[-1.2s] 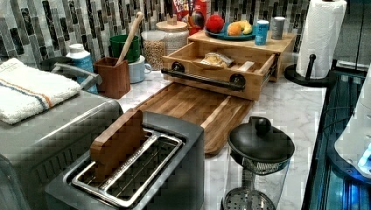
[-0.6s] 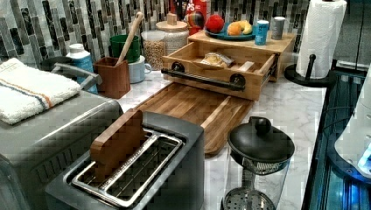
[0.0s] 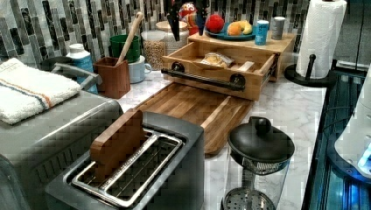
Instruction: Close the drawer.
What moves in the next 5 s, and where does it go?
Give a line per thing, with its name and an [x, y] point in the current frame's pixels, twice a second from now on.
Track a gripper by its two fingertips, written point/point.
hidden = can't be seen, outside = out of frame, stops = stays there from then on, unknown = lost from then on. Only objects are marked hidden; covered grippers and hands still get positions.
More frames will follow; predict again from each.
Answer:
wooden drawer with black handle: [220, 68] [220, 68] [220, 68] [220, 68] [220, 68] [220, 68] [222, 67] [224, 64] [231, 59] [236, 55] [239, 53]
robot gripper: [177, 41]/[201, 35] [178, 50]/[189, 45] [169, 53]/[171, 51] [171, 67]/[174, 66] [185, 85]/[187, 84] [198, 95]/[201, 94] [198, 99]/[201, 98] [198, 92]/[201, 91] [207, 81]/[209, 80] [213, 74]/[215, 73] [218, 70]/[219, 69]

